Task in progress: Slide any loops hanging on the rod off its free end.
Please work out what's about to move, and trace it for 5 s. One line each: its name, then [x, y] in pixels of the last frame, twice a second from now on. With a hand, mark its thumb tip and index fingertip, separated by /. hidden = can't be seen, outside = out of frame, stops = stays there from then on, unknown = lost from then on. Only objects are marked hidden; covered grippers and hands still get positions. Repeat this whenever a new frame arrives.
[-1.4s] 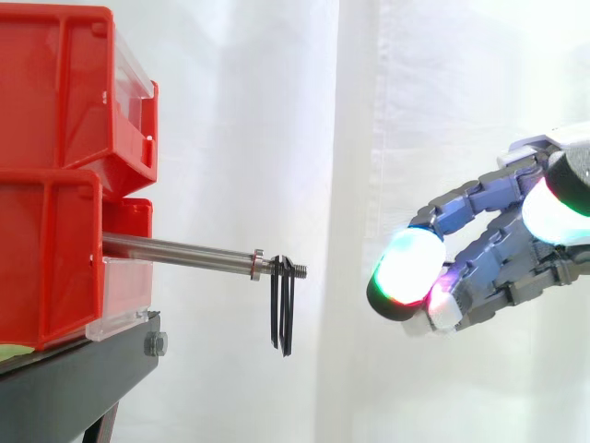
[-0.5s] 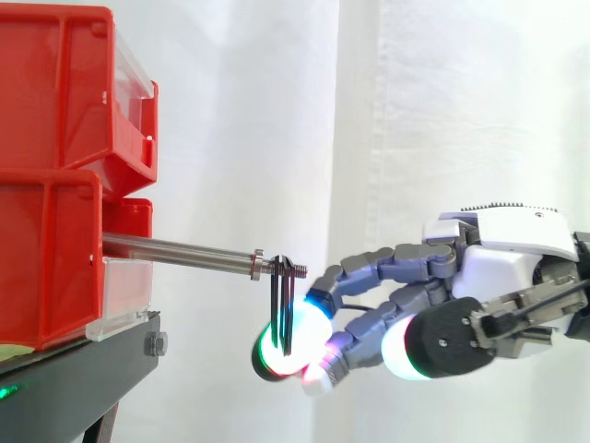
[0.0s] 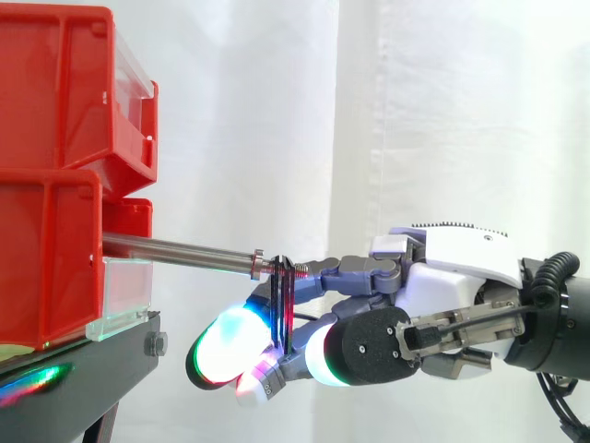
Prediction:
black rubber loops: [283, 305] [285, 303] [286, 301] [293, 303] [323, 323] [352, 343] [387, 332] [441, 268] [442, 215] [439, 197] [445, 187]
threaded metal rod: [201, 258] [201, 258] [201, 258] [202, 259] [205, 263] [207, 268] stops
robot hand with glowing fingertips: [318, 355]/[230, 349] [315, 340]/[240, 341] [312, 324]/[250, 332] [316, 315]/[266, 330] [346, 332]/[304, 353] [376, 350]/[341, 377] [412, 338]/[381, 369] [467, 283]/[423, 308] [475, 210]/[430, 249] [468, 183]/[427, 226] [475, 174]/[427, 212]

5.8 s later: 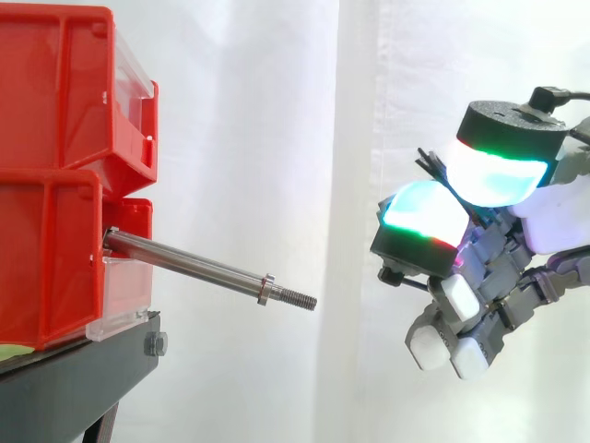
black rubber loops: [456, 188] [476, 198] [492, 220] [498, 213] [510, 228] [518, 210] [542, 203] [552, 205] [557, 208] [568, 211] [578, 210]
robot hand with glowing fingertips: [489, 182]/[431, 210] [495, 183]/[456, 222] [504, 191]/[477, 243] [513, 171]/[476, 231] [530, 201]/[489, 245] [560, 191]/[498, 227] [548, 166]/[523, 222] [537, 154]/[531, 227] [529, 146]/[534, 234] [525, 167]/[541, 238] [534, 178]/[542, 229]

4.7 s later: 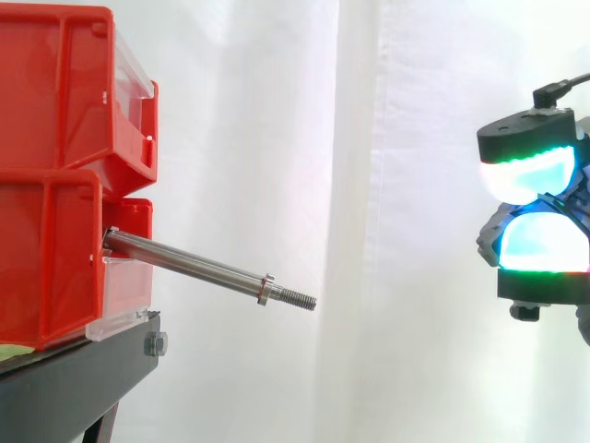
black rubber loops: [573, 212] [582, 209] hidden hidden hidden hidden hidden hidden hidden [588, 163] hidden
robot hand with glowing fingertips: [525, 183]/[545, 239] [540, 175]/[539, 222] outside outside outside outside [588, 144]/[588, 197] [588, 140]/[587, 191] [588, 133]/[584, 182] [588, 126]/[580, 173] [587, 119]/[582, 171]

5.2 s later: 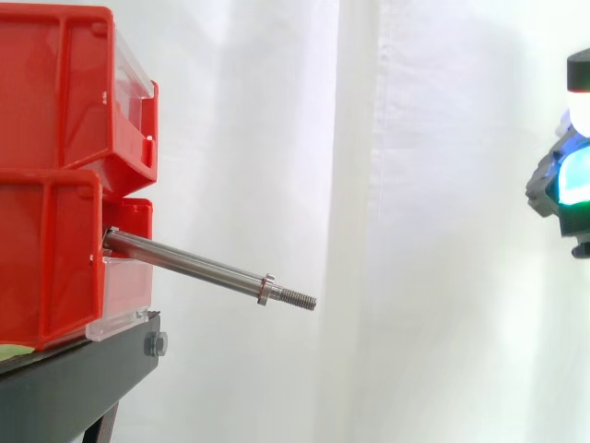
black rubber loops: hidden [588, 173] [587, 178] [586, 187] [584, 199] [559, 227] [511, 219] [498, 239] [489, 281] [484, 285] [483, 284]
robot hand with glowing fingertips: [586, 117]/[584, 172] [579, 132]/[580, 190] [569, 132]/[577, 189] [565, 139]/[568, 185] [561, 154]/[564, 198] [534, 191]/[528, 233] [494, 185]/[476, 226] [485, 202]/[464, 244] [480, 242]/[454, 283] [476, 246]/[448, 286] [475, 245]/[447, 285]

